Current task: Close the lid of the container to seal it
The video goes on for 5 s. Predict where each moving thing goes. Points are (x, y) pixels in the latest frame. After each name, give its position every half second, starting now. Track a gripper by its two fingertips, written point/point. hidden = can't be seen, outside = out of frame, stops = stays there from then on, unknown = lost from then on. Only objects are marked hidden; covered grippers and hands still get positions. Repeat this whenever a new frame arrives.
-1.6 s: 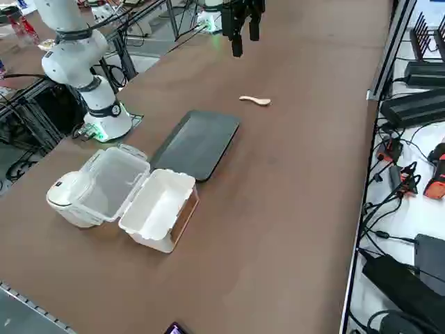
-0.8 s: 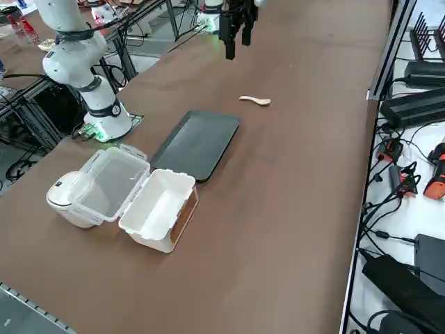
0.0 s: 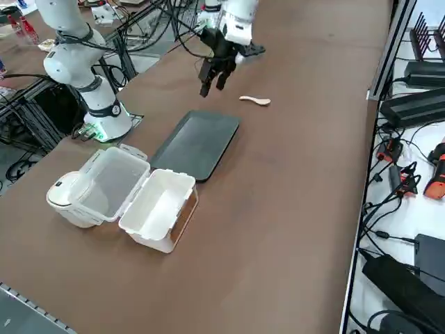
translucent container lid: (111, 183) (111, 183) (111, 183) (111, 183) (111, 183) (110, 183) (113, 182) (122, 180) (136, 186) (155, 198) (155, 198)
gripper: (203, 96)/(219, 90) (184, 120)/(199, 119) (168, 135)/(173, 136) (155, 148)/(155, 148) (139, 157)/(139, 157) (124, 170)/(124, 170) (119, 173)/(119, 174) (123, 170)/(123, 171) (131, 165)/(132, 165) (140, 145)/(141, 145) (156, 145)/(156, 144)

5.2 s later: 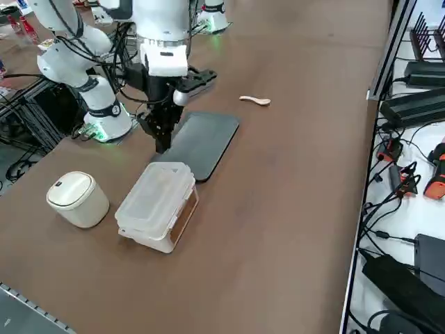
gripper: (163, 149)/(163, 149) (167, 172)/(168, 171) (166, 187)/(166, 186) (168, 189)/(168, 189) (172, 193)/(172, 193) (171, 196)/(171, 195) (170, 197)/(170, 197) (169, 199)/(169, 198) (169, 200)/(169, 200) (172, 195)/(172, 195) (171, 183)/(171, 182)

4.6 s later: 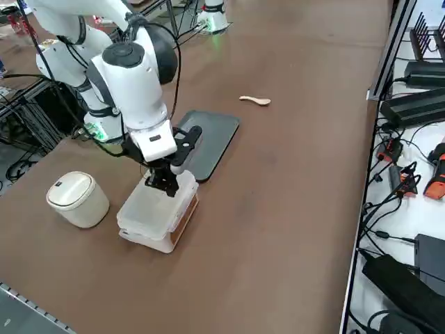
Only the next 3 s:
gripper: (173, 193)/(173, 192) (171, 178)/(172, 177) (175, 145)/(175, 144) (172, 103)/(183, 91) (184, 69)/(205, 53) (189, 50)/(211, 34) (195, 51)/(215, 35)

